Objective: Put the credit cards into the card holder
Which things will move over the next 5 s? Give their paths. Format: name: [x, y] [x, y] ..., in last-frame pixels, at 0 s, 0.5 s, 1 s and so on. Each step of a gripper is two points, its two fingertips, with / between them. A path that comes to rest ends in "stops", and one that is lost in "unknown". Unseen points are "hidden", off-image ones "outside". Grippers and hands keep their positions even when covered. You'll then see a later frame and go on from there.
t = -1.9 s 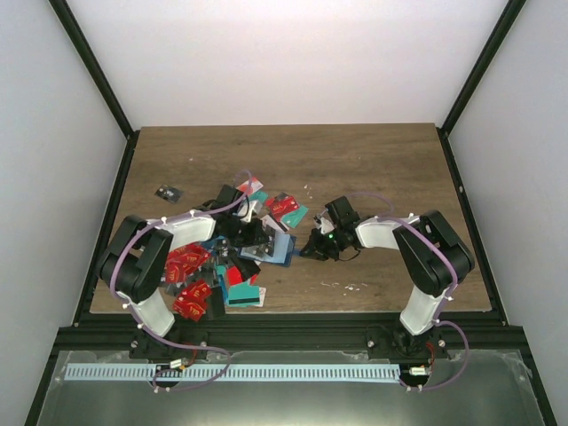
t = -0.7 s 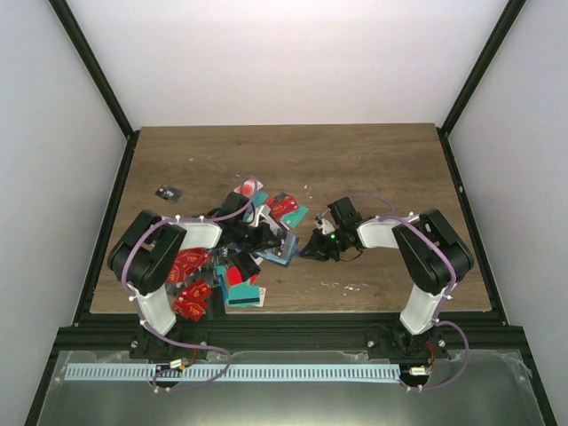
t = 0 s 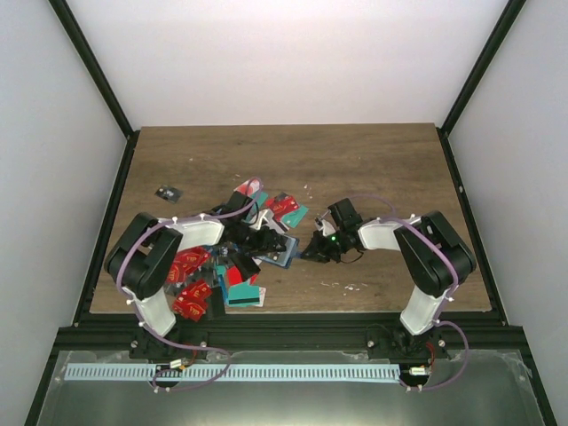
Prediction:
blue card holder: [273, 248] [275, 248] [275, 248] [274, 248] [275, 246] [276, 244] [279, 244] [283, 245] [290, 245] stops
black VIP card: [274, 249] [274, 251] [276, 251] [282, 250] [283, 248] [285, 245] [287, 244] [290, 245] [293, 244] hidden hidden
robot's left gripper: [274, 253]/[286, 249] [261, 251]/[286, 248] [269, 252]/[291, 250] [277, 249]/[300, 248] [261, 231]/[289, 232] [245, 234]/[271, 232] [254, 235]/[276, 231] [262, 232]/[284, 226] [280, 232]/[299, 225] [295, 241]/[312, 236] [296, 241]/[313, 237]
robot's right gripper: [303, 257]/[303, 257] [305, 257]/[305, 257] [305, 257]/[306, 257] [306, 257]/[306, 257] [307, 256]/[307, 256] [306, 256]/[307, 256] [305, 255]/[306, 255] [305, 254]/[306, 254] [304, 251]/[305, 251] [305, 249]/[306, 249] [316, 248]/[316, 248]

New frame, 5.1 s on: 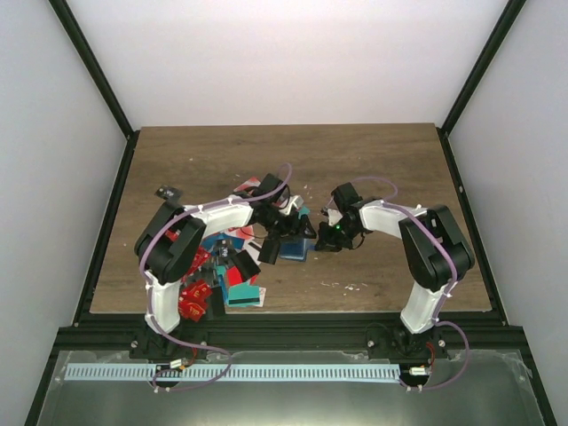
robot's left gripper: [297, 240]/[315, 236] [294, 228]/[312, 223] [272, 224]/[278, 223] [284, 243]/[290, 243] [288, 240]/[294, 240] [288, 240]/[294, 241] [289, 241]/[294, 241] [291, 241]/[297, 242] [292, 242]/[297, 242] [287, 236]/[292, 236] [283, 237]/[288, 236]
robot's right gripper: [317, 249]/[318, 249] [317, 249]/[318, 249] [317, 249]/[318, 249] [316, 246]/[317, 246] [313, 239]/[313, 239] [305, 236]/[309, 238] [301, 237]/[304, 238] [302, 238]/[302, 238] [301, 238]/[301, 238] [297, 240]/[297, 240] [296, 240]/[297, 241]

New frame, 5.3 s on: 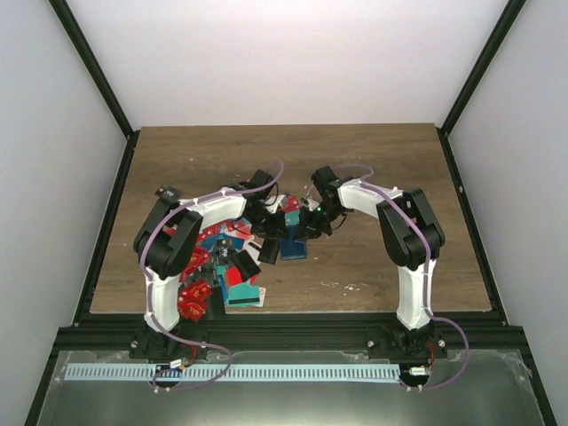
robot's left gripper: [284, 237]/[288, 237] [287, 237]/[291, 237] [289, 237]/[293, 237] [289, 237]/[293, 237] [289, 237]/[293, 237] [292, 237]/[295, 237] [294, 237]/[297, 236] [297, 235]/[301, 235] [288, 242]/[295, 242] stops

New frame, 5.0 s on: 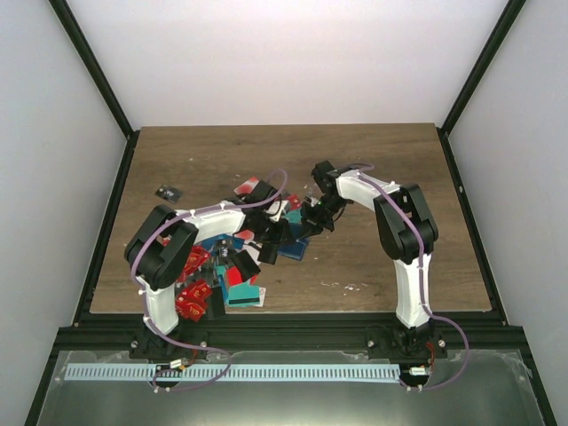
robot's left gripper: [286, 243]/[292, 243] [286, 243]/[292, 243] [287, 243]/[293, 243] [287, 243]/[293, 243] [287, 243]/[293, 243] [280, 248]/[286, 248] [280, 238]/[289, 238] [291, 236]/[301, 236] [297, 236]/[304, 237] [294, 237]/[299, 238] [296, 238]/[297, 238]
robot's right gripper: [299, 236]/[300, 236] [299, 239]/[299, 239] [297, 239]/[299, 240] [290, 235]/[299, 240] [285, 231]/[299, 239] [284, 218]/[299, 226] [292, 208]/[302, 215] [293, 225]/[296, 227] [294, 231]/[296, 232] stops

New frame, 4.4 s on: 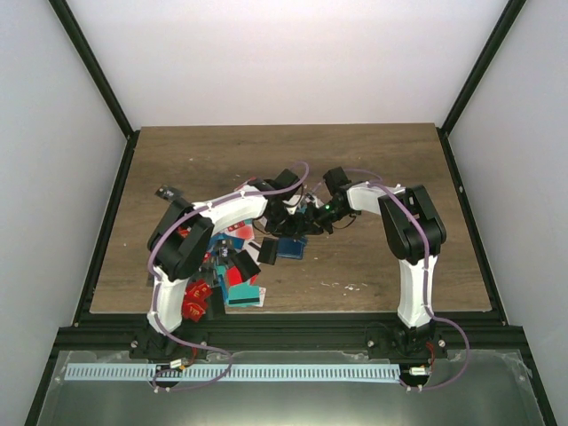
blue card holder: [291, 241] [291, 241] [290, 241] [289, 241] [289, 241] [289, 241] [289, 241] [289, 241] [287, 241] [269, 237] [260, 234]
plain black card: [268, 250] [267, 250] [267, 250] [267, 250] [267, 250] [267, 250] [267, 250] [267, 250] [264, 249] [246, 244] [236, 241]
robot's left gripper: [294, 237]/[299, 237] [297, 238]/[297, 238] [294, 240]/[294, 240] [293, 243]/[294, 243] [293, 242]/[293, 242] [292, 243]/[293, 243] [292, 245]/[292, 245] [291, 245]/[291, 245] [289, 243]/[290, 243] [268, 233]/[282, 234] [253, 234]/[278, 235]
robot's right gripper: [295, 232]/[296, 233] [296, 232]/[296, 233] [296, 233]/[297, 233] [297, 234]/[297, 234] [297, 234]/[297, 234] [296, 234]/[297, 234] [298, 234]/[298, 234] [300, 235]/[300, 235] [301, 235]/[301, 235] [305, 239]/[306, 239] [307, 238]/[307, 238]

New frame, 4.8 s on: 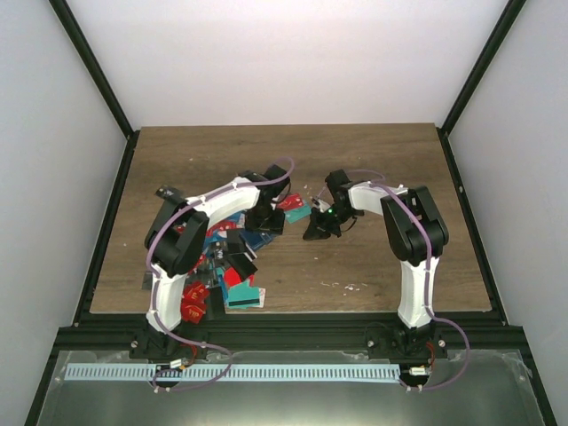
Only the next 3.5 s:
blue card holder: [259, 234] [260, 233] [261, 233] [260, 233] [260, 234] [260, 234] [265, 239] [271, 244]
plain black card: [236, 241] [236, 241] [236, 241] [236, 241] [236, 241] [236, 241] [242, 250] [249, 259]
robot's left gripper: [258, 232]/[277, 234] [249, 223]/[264, 223] [246, 228]/[255, 229] [247, 228]/[255, 229] [247, 229]/[255, 229] [247, 229]/[255, 230] [253, 240]/[261, 239] [258, 246]/[266, 245]
robot's right gripper: [306, 238]/[306, 238] [303, 238]/[304, 238] [271, 234]/[271, 235] [267, 236]/[267, 236] [264, 236]/[264, 236] [262, 234]/[262, 234] [269, 238]/[269, 238] [274, 242]/[275, 242]

